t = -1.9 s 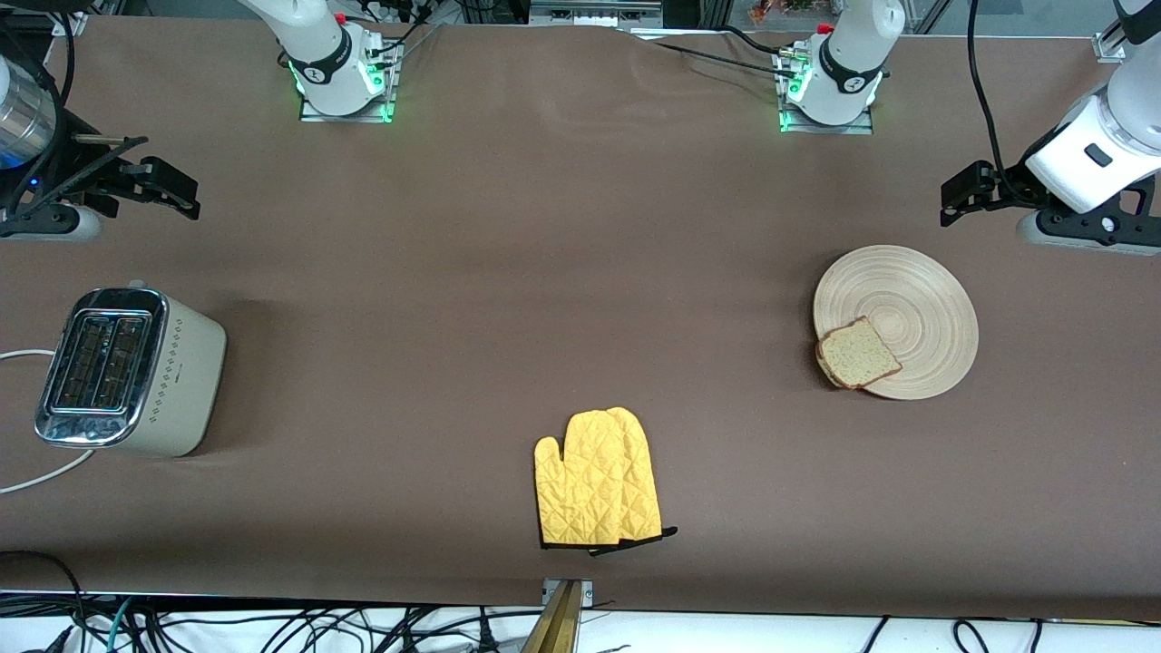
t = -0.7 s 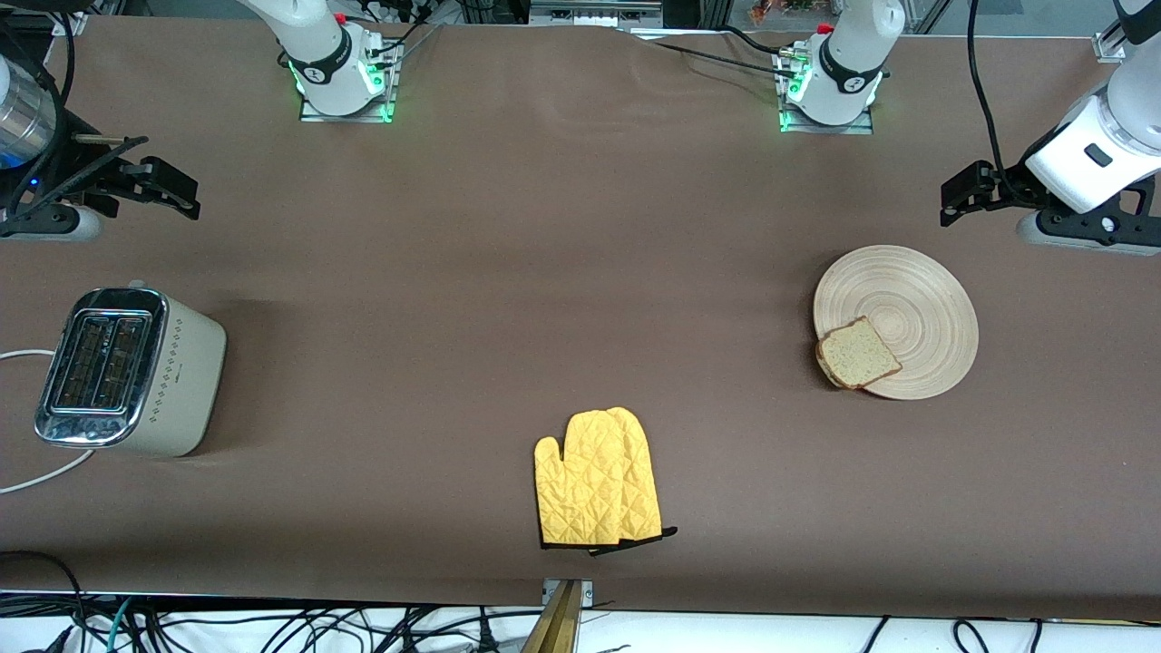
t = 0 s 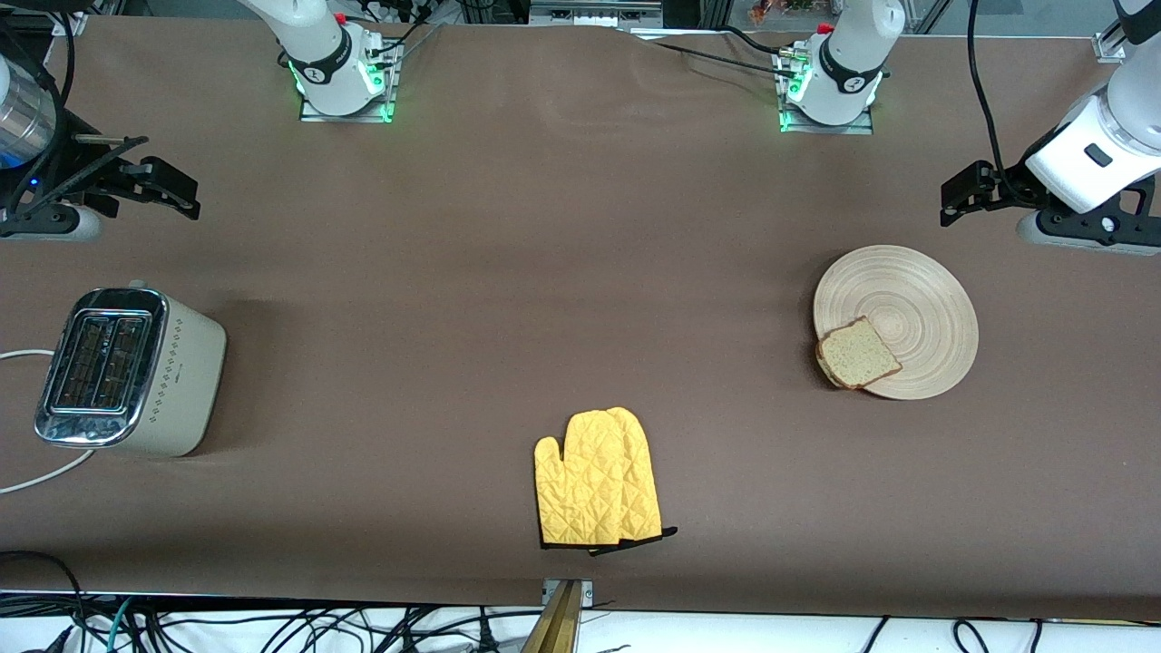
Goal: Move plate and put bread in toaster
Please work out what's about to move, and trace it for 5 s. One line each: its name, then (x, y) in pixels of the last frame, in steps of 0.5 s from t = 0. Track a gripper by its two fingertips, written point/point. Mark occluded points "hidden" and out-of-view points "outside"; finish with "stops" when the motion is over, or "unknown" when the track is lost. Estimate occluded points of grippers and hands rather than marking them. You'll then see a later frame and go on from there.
robot's left gripper: (945, 219)/(1018, 227) (945, 219)/(1018, 227) (949, 220)/(1019, 227) (987, 239)/(1028, 235) (1002, 269)/(1008, 262) (1007, 279)/(996, 290) (1005, 280)/(992, 300) (1008, 296)/(997, 310) (988, 310)/(977, 318) (956, 322)/(950, 325) (948, 329)/(945, 331)
robot's right gripper: (119, 211)/(193, 213) (119, 211)/(194, 213) (123, 211)/(197, 212) (141, 211)/(215, 210) (154, 212)/(226, 210) (163, 221)/(234, 218) stops

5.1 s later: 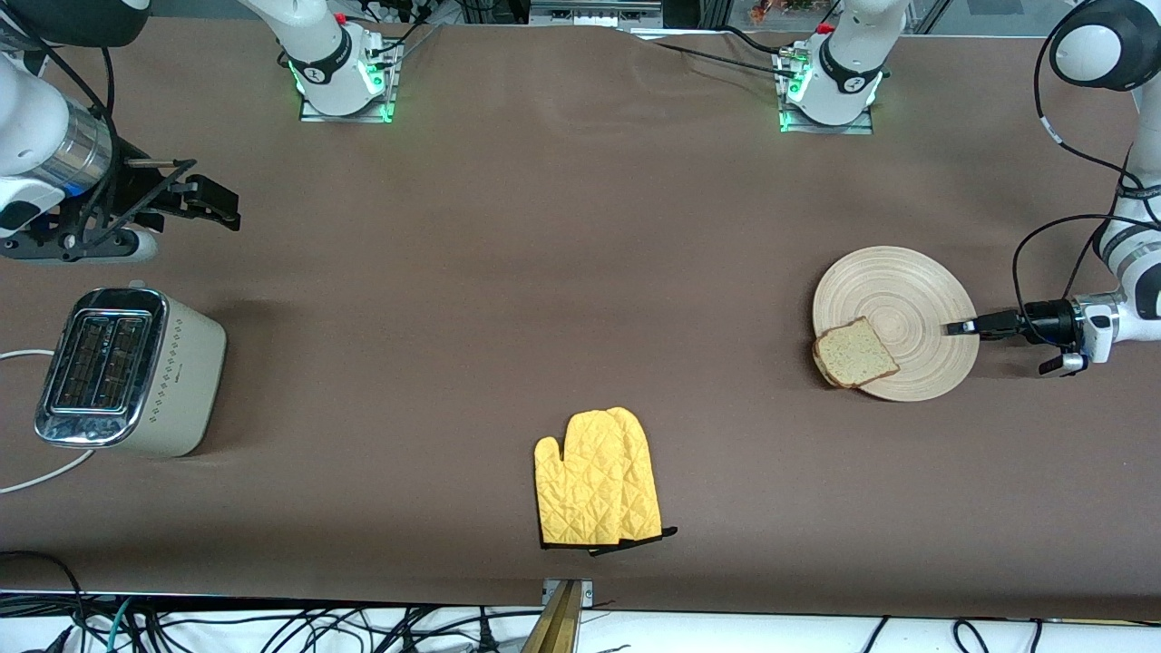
round wooden plate: (896, 323) (896, 325) (888, 323) (852, 319) (787, 314) (725, 314) (656, 314) (598, 298) (588, 293) (589, 299) (588, 305)
slice of bread: (854, 354) (856, 355) (848, 354) (807, 343) (734, 335) (670, 337) (605, 340) (545, 323) (535, 317) (537, 323) (538, 327)
robot's left gripper: (948, 328)/(945, 331) (947, 331)/(946, 332) (946, 332)/(945, 333) (904, 337)/(903, 338) (846, 337)/(845, 339) (786, 334)/(786, 336) (715, 330)/(716, 332) (650, 313)/(651, 315) (644, 309)/(645, 311) (641, 313)/(643, 315) (641, 320)/(642, 323)

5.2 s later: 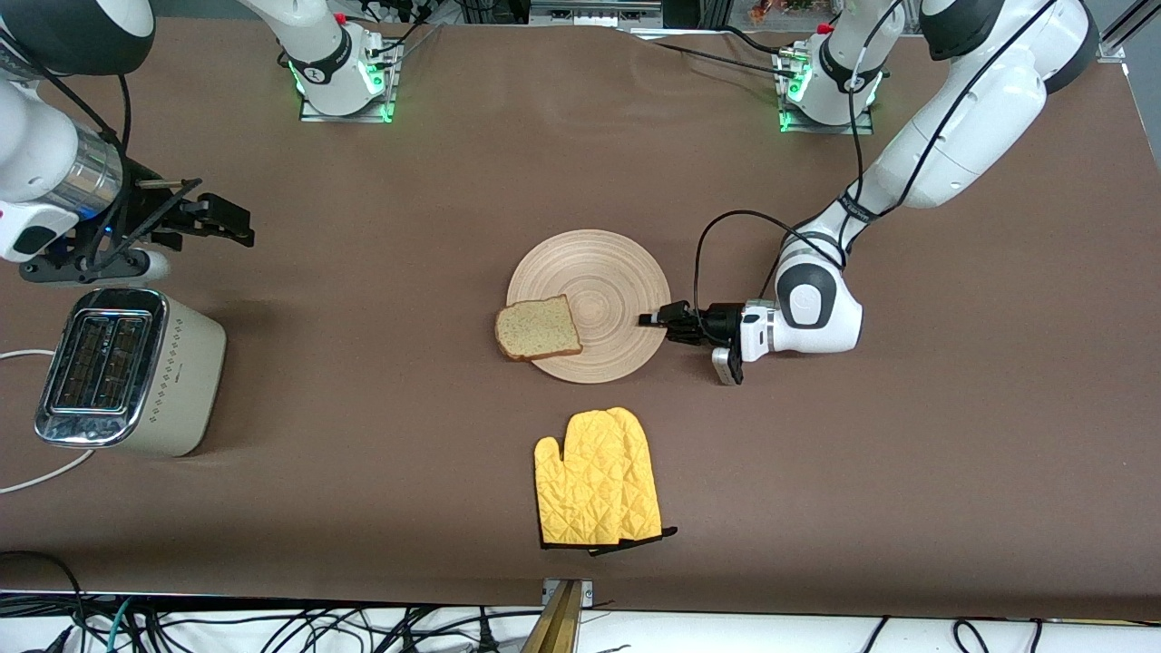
robot's left gripper: (640, 319)/(644, 325) (653, 322)/(665, 342) (721, 321)/(739, 344) (831, 289)/(863, 316) (915, 264)/(966, 282) (947, 235)/(1017, 247) stops
robot's right gripper: (181, 244)/(247, 240) (258, 277)/(313, 269) (344, 316)/(387, 304) (413, 352)/(448, 341) (442, 367)/(474, 356) (463, 362)/(492, 349) (483, 347)/(508, 332) (497, 341)/(514, 331) (499, 339)/(513, 330) (506, 336)/(508, 334) (503, 338)/(505, 337)

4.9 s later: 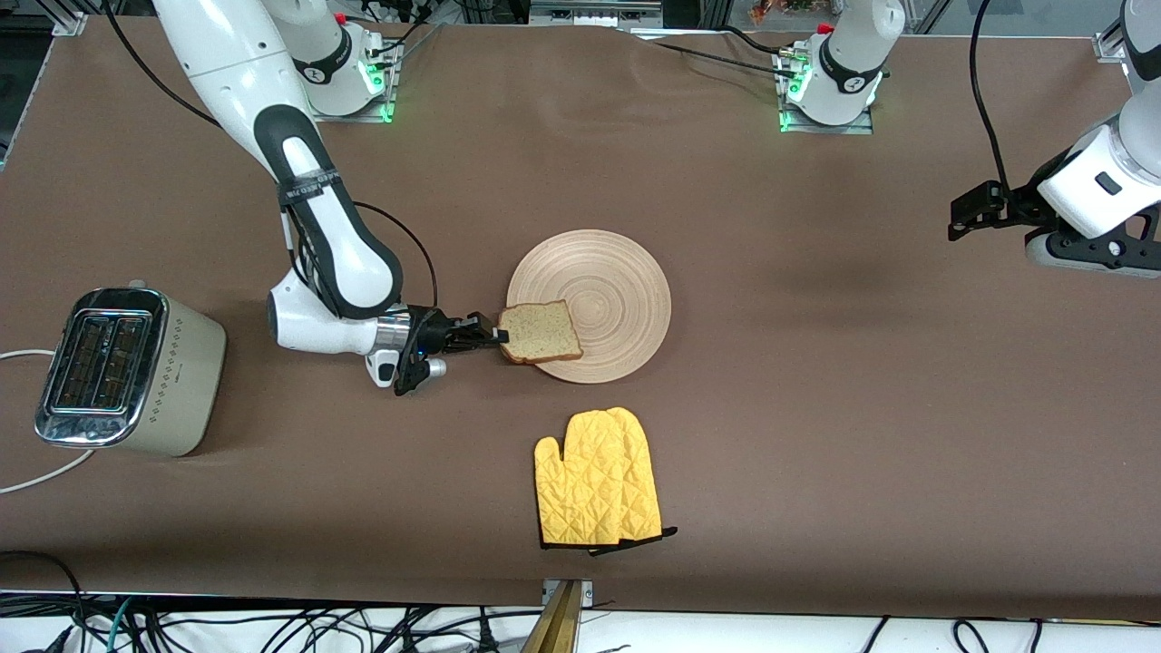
slice of bread: (539, 332) (505, 327) (370, 299) (234, 270) (109, 248) (75, 282) (47, 315) (46, 333) (60, 341) (67, 350) (80, 360)
robot's right gripper: (505, 338)/(507, 337) (480, 325)/(482, 324) (354, 289)/(356, 288) (162, 258)/(166, 256) (60, 242)/(64, 241) (17, 274)/(21, 273) outside (2, 331)/(6, 331) (11, 336)/(16, 336) (19, 347)/(23, 347) (35, 354)/(39, 354)

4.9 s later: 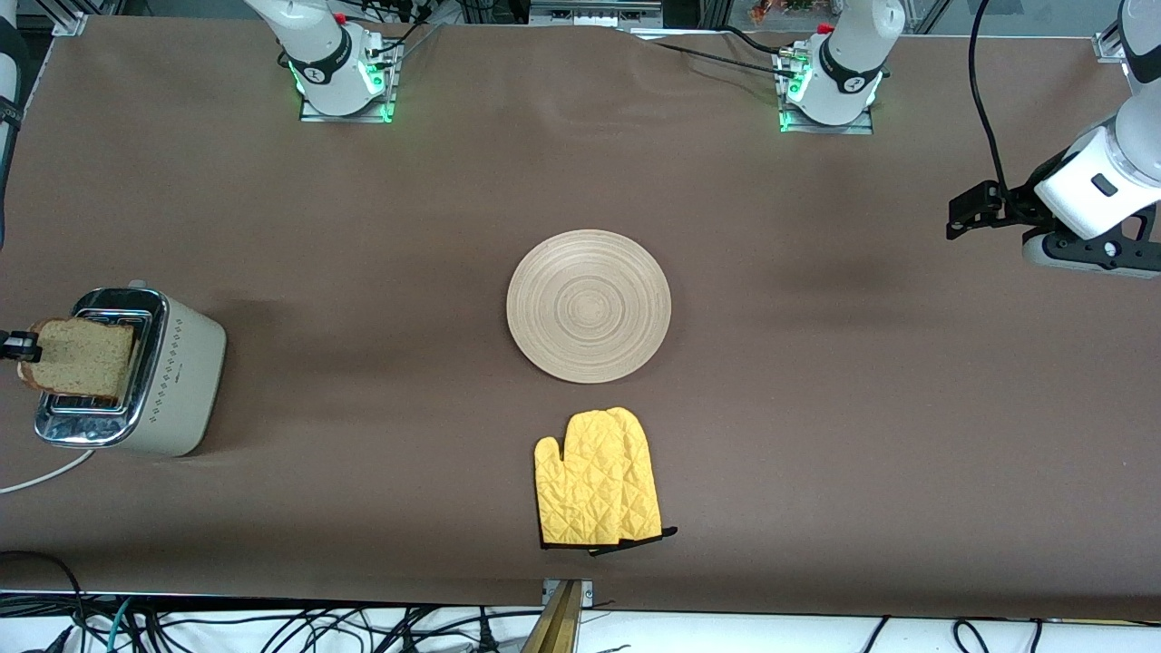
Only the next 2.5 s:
slice of bread: (78, 359) (99, 370) stops
robot's right gripper: (33, 354)/(37, 354) (30, 356)/(57, 358) outside/(70, 358) outside/(54, 273) (3, 141)/(86, 144) (43, 142)/(124, 142)

